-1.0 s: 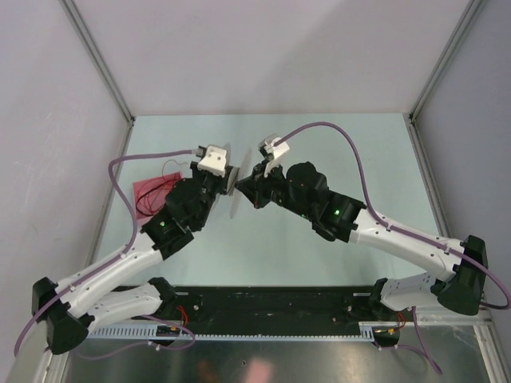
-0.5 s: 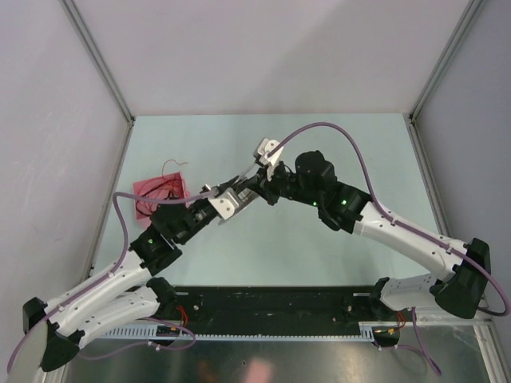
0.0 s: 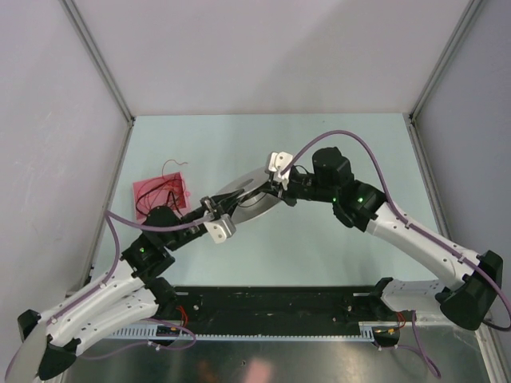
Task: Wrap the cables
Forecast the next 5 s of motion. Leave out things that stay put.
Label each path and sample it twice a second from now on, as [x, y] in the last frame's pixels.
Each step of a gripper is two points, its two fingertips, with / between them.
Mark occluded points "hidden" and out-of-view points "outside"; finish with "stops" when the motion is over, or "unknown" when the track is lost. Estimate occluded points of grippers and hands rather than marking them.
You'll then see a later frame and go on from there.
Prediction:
white cable spool: [251, 196] [259, 207] [273, 218] [279, 212] [284, 205] [290, 199] [291, 187] [289, 145] [285, 131] [289, 122] [292, 120]
robot's left gripper: [245, 192]/[245, 192] [253, 201]/[253, 201] [264, 211]/[264, 211] [267, 203]/[267, 203] [269, 198]/[269, 198] [277, 189]/[277, 189] [276, 180]/[276, 180] [275, 144]/[275, 144] [275, 135]/[275, 135] [270, 122]/[271, 128] [264, 130]/[266, 142]
robot's right gripper: [261, 187]/[261, 187] [271, 201]/[271, 201] [284, 214]/[284, 214] [292, 205]/[292, 205] [294, 201]/[294, 201] [301, 196]/[301, 196] [302, 184]/[302, 184] [296, 142]/[296, 142] [294, 133]/[294, 133] [301, 120]/[301, 120] [304, 120]/[304, 120]

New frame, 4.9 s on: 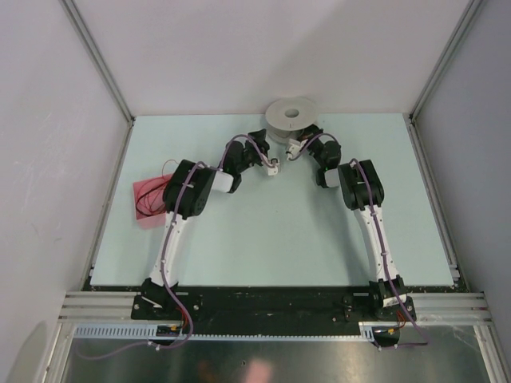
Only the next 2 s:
robot's left gripper: [266, 131]/[267, 142] [263, 124]/[265, 137] [263, 127]/[264, 140] [260, 130]/[262, 144] [244, 119]/[255, 144]
robot's right gripper: [304, 119]/[304, 119] [311, 129]/[311, 128] [313, 138]/[313, 137] [317, 150]/[317, 149] [324, 137]/[325, 136]

